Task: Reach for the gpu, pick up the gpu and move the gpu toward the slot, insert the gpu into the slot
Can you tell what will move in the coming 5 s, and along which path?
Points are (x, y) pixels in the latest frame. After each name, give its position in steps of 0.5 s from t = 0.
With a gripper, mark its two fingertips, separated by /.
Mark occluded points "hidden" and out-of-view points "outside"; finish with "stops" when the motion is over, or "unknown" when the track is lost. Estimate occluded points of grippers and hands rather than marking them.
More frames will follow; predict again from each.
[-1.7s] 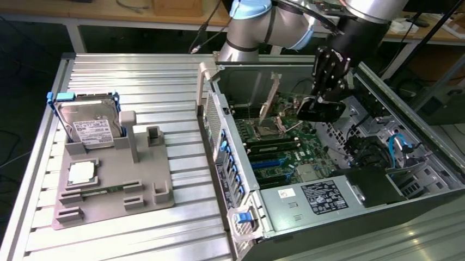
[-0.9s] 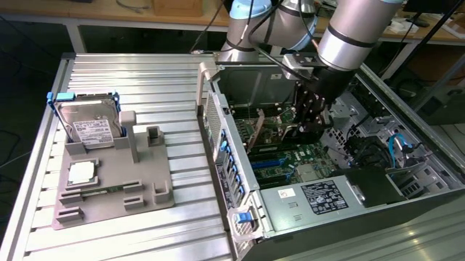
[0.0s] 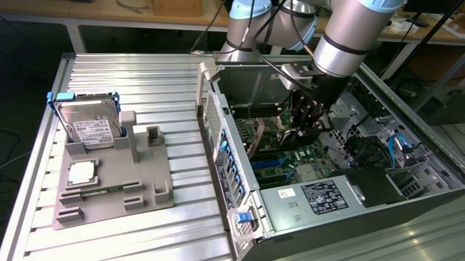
graphics card: (286, 141) (284, 142) (282, 143) (282, 143) (282, 143) (281, 144) (281, 145) (281, 146) (280, 146) stops
gripper: (292, 132)/(296, 138) (289, 133)/(293, 139) (287, 133)/(291, 139) (288, 133)/(291, 138) (288, 132)/(291, 138) (286, 133)/(289, 139) (286, 135)/(289, 141) (286, 138)/(289, 144) (283, 139)/(286, 145) (284, 142)/(287, 148) (281, 143)/(284, 149)

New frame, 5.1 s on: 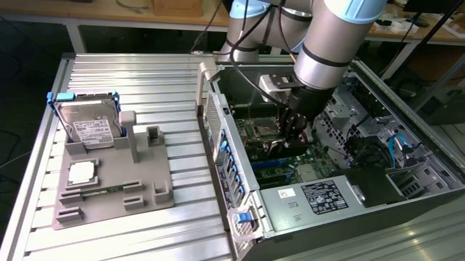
gripper: (280, 143)/(283, 149) (280, 144)/(282, 150) (276, 145)/(279, 151) (275, 145)/(278, 151) (275, 146)/(277, 152) (274, 146)/(277, 152) stops

